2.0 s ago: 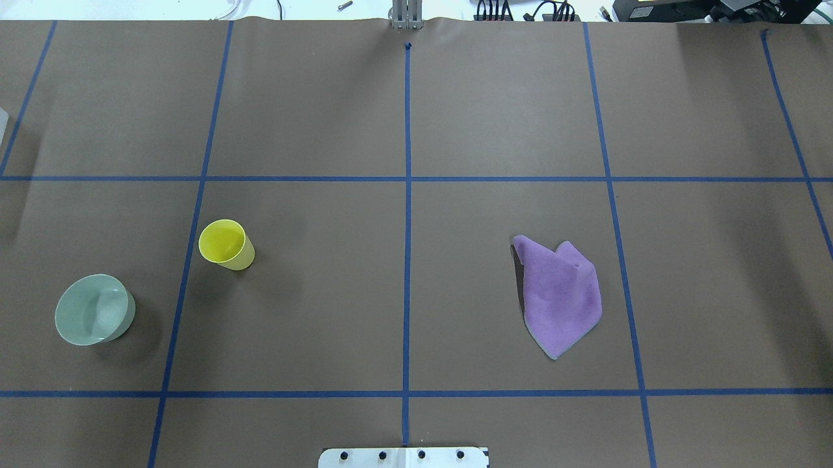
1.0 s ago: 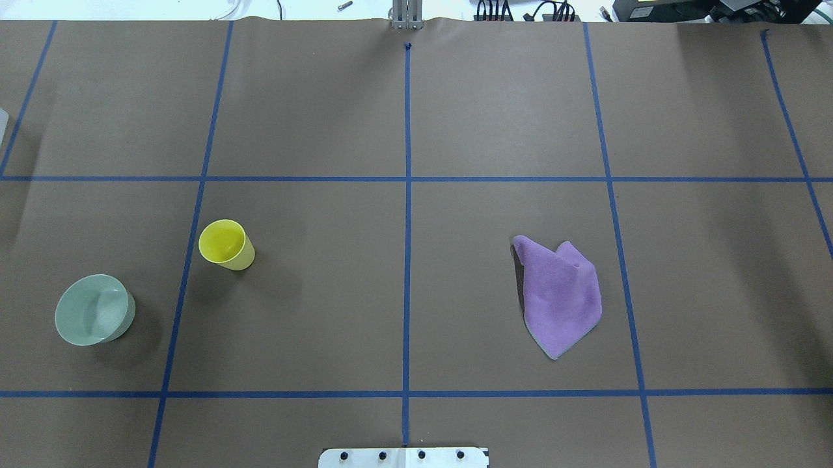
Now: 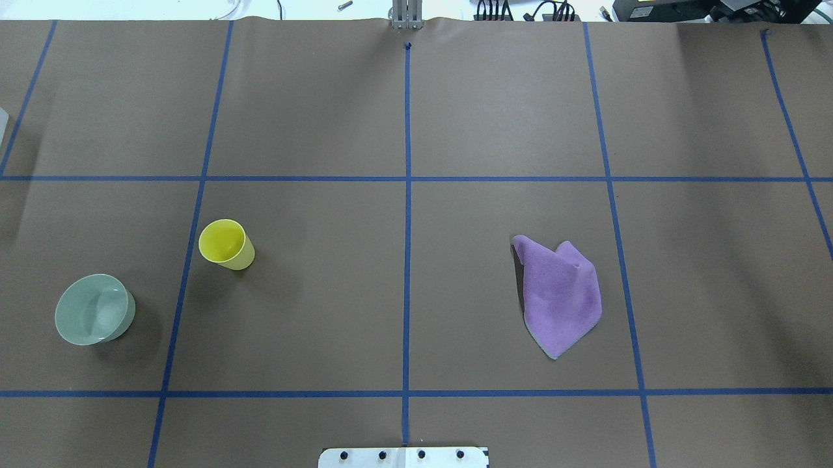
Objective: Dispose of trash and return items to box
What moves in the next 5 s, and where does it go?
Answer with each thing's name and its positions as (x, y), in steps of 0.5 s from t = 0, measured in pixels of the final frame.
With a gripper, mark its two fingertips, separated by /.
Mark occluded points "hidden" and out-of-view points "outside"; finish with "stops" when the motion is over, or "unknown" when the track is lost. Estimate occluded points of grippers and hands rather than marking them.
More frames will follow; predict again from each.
yellow cup: (226, 244) (226, 244) (226, 244) (229, 243) (211, 224) (154, 181) hidden hidden hidden hidden hidden
left gripper: outside (88, 211)/(84, 221) (215, 221)/(214, 231) (224, 231)/(221, 239) (196, 219)/(192, 227) (137, 175)/(133, 185) outside outside outside outside outside

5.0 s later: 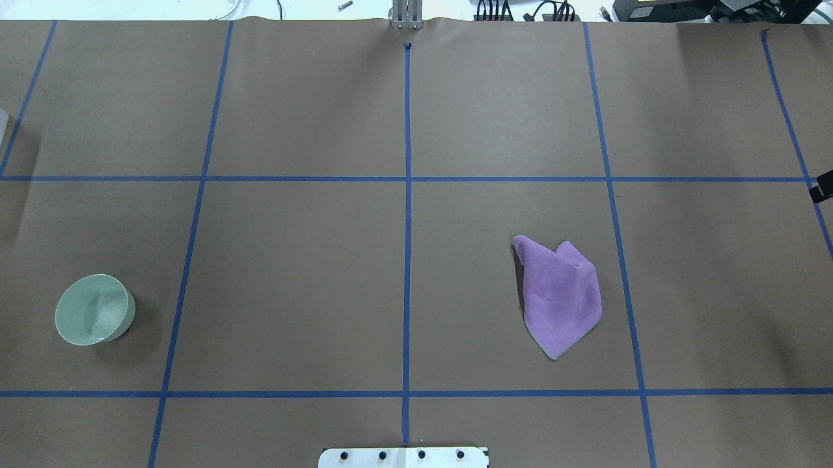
pale green bowl: (95, 309) (95, 309) (95, 309) (95, 309) (95, 309) (98, 307) (105, 294) (64, 240) (14, 174) hidden hidden
left gripper: outside outside outside outside (73, 256)/(67, 266) (99, 287)/(93, 296) (89, 281)/(83, 290) (82, 273)/(77, 282) outside outside outside

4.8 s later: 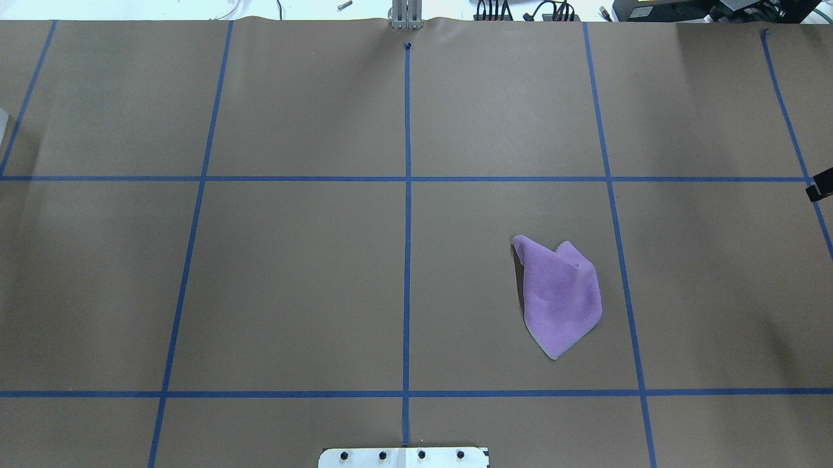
purple cloth: (558, 294) (558, 294) (558, 294) (558, 294) (558, 294) (558, 294) (558, 294) (558, 294) (558, 294) (594, 263) (640, 223)
right gripper: (806, 190)/(812, 202) (805, 188)/(811, 200) (803, 186)/(810, 198) (765, 180)/(770, 192) (688, 192)/(692, 204) (605, 222)/(609, 235) (538, 256)/(538, 269) (541, 256)/(541, 269) (546, 257)/(546, 268) (593, 228)/(594, 237) (653, 189)/(655, 199)

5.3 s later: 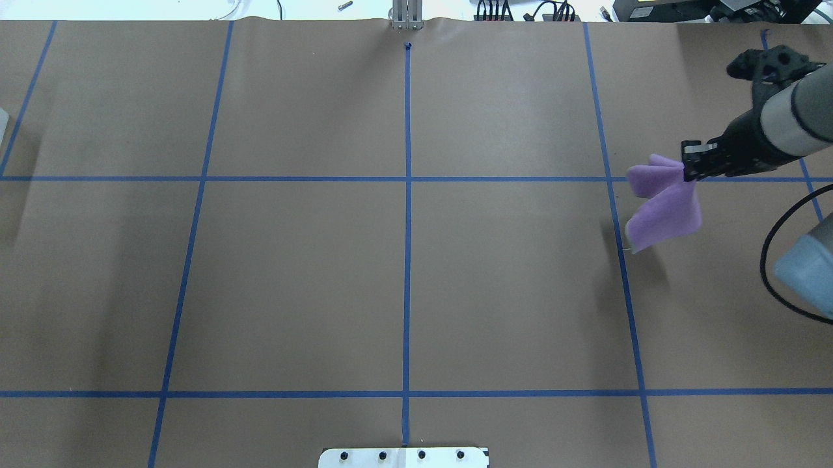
purple cloth: (664, 203) (726, 181) hidden hidden hidden hidden hidden hidden hidden hidden hidden
right gripper: (683, 169)/(686, 179) (752, 148)/(755, 159) outside outside outside outside outside outside outside outside outside

